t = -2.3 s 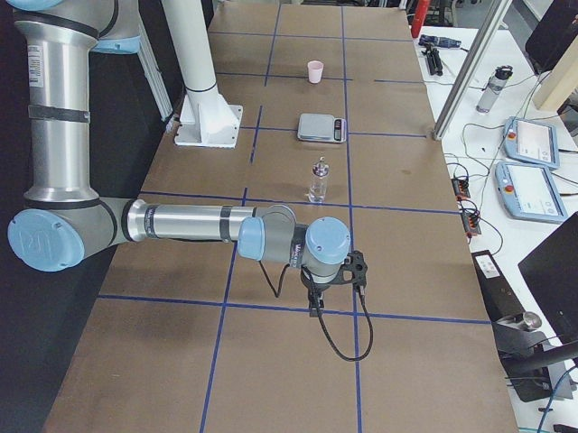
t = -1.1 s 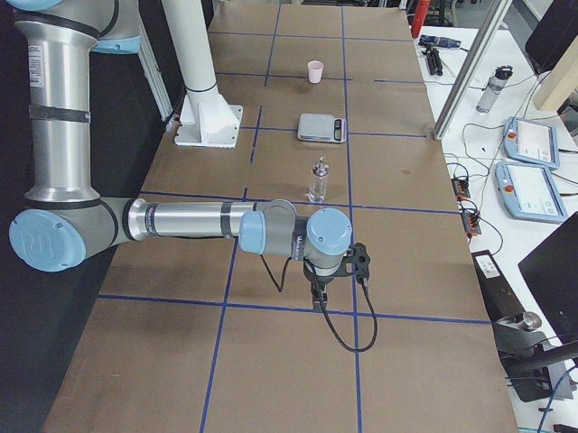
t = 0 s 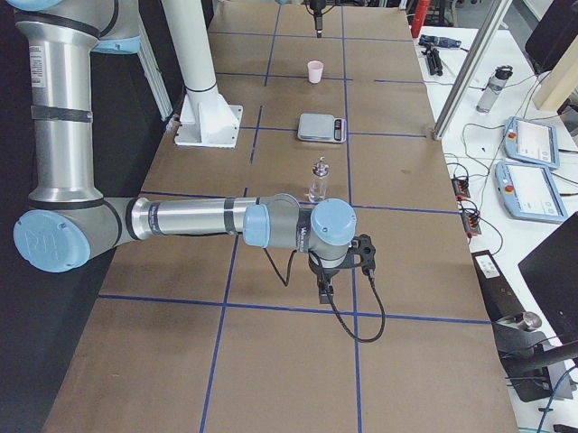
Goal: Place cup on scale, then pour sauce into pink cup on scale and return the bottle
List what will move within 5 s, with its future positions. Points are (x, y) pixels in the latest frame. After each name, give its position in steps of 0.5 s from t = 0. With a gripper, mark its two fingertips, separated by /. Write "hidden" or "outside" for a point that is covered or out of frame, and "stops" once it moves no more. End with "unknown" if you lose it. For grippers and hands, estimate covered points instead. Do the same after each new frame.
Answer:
pink cup: (315, 71) (315, 71) (315, 71) (315, 71) (316, 71) (321, 72) (327, 73) (324, 100) (321, 110) (321, 113) hidden
robot's left gripper: (317, 32)/(319, 39) (313, 52)/(317, 60) (312, 59)/(316, 68) (314, 63)/(316, 70) (314, 68)/(315, 68) (314, 63)/(315, 63) (323, 69)/(323, 69) (321, 94)/(322, 95) (317, 106)/(317, 106) (318, 108)/(318, 108) (316, 105)/(320, 110)

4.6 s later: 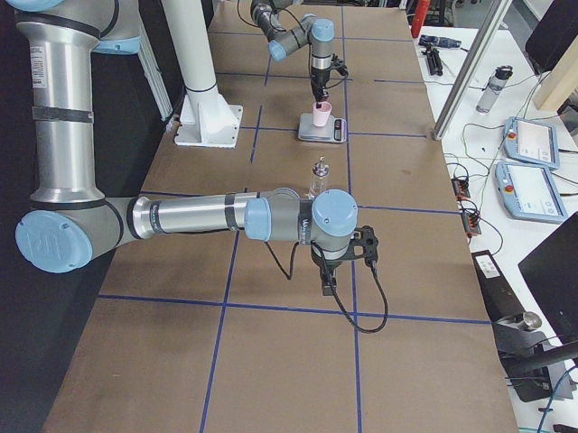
robot's left gripper: (318, 108)/(318, 108) (317, 103)/(321, 109) (324, 83)/(330, 93) (330, 55)/(333, 64) (336, 38)/(338, 47) (338, 27)/(335, 37) (339, 21)/(334, 32) (340, 18)/(333, 29) stops
robot's right gripper: (323, 255)/(326, 287) (323, 255)/(326, 287) (327, 223)/(328, 254) (316, 175)/(314, 201) (302, 159)/(297, 182) (288, 155)/(284, 175) (291, 156)/(289, 174) (298, 167)/(297, 186) (301, 171)/(301, 190) (306, 173)/(306, 192) (307, 174)/(307, 192)

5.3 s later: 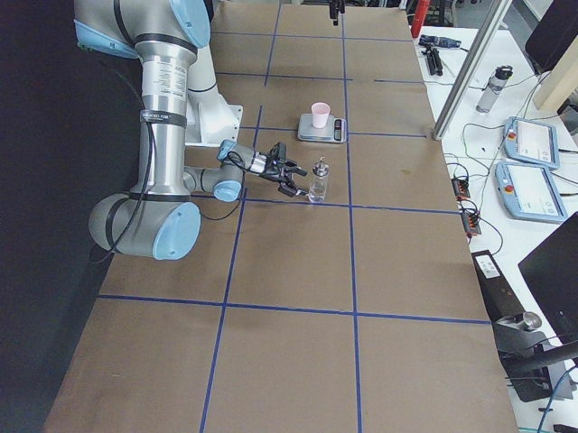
clear glass sauce bottle with metal spout: (318, 182) (318, 182) (318, 182) (318, 182) (318, 181) (319, 178) (322, 169) (326, 154) (331, 140) (334, 131) (337, 124)
robot's left gripper: (342, 15)/(336, 26) (342, 15)/(336, 27) (342, 15)/(336, 27) (342, 15)/(336, 27) (342, 16)/(336, 27) (343, 15)/(337, 27) (343, 15)/(337, 26) (343, 14)/(337, 25) (346, 7)/(339, 19) outside/(340, 10) (355, 0)/(345, 10)
robot's right gripper: (307, 176)/(307, 194) (311, 175)/(311, 193) (315, 177)/(315, 194) (319, 177)/(319, 194) (322, 179)/(322, 196) (325, 177)/(326, 189) (329, 161)/(331, 172) (332, 146)/(335, 155) (335, 139)/(340, 144) (339, 133)/(344, 134) (343, 128)/(348, 126)

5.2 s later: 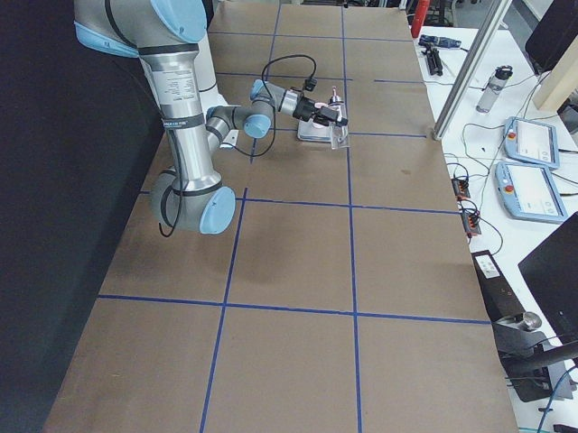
robot's right gripper: (343, 127)/(348, 124) (343, 125)/(347, 119) (343, 129)/(346, 121) (343, 129)/(345, 119) (343, 128)/(344, 116) (343, 126)/(344, 112) stops

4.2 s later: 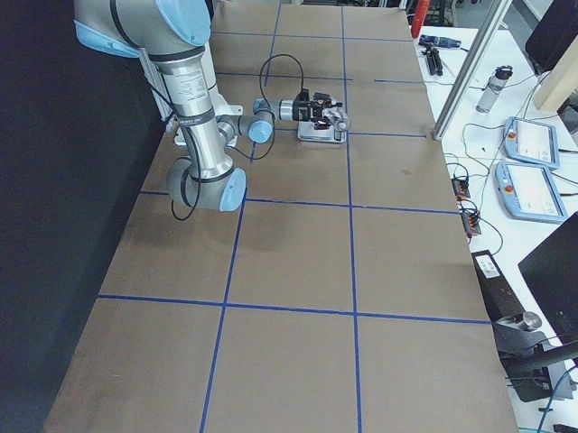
clear glass sauce bottle with metal spout: (336, 116) (336, 117) (336, 117) (336, 116) (336, 114) (336, 109) (336, 103) (334, 119) (331, 134) (330, 149) (330, 164)
robot's right gripper: (342, 121)/(343, 107) (343, 122)/(343, 108) (343, 123)/(343, 108) (343, 121)/(343, 106) (342, 119)/(343, 105) (342, 116)/(343, 104) (341, 108)/(343, 98) (338, 109)/(342, 105) (337, 131)/(340, 134) (333, 150)/(335, 159) (335, 163)/(333, 175)

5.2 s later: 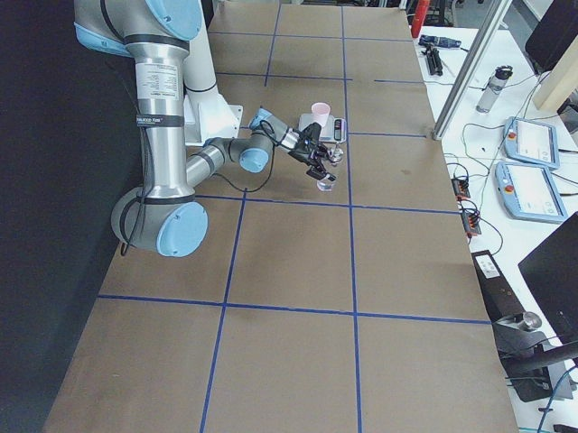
clear glass sauce bottle with metal spout: (331, 169) (330, 176) (329, 182) (328, 182) (327, 182) (326, 182) stops
robot's right gripper: (338, 167)/(335, 180) (338, 180)/(335, 192) (338, 183)/(335, 195) (336, 183)/(333, 194) (334, 182)/(331, 193) stops

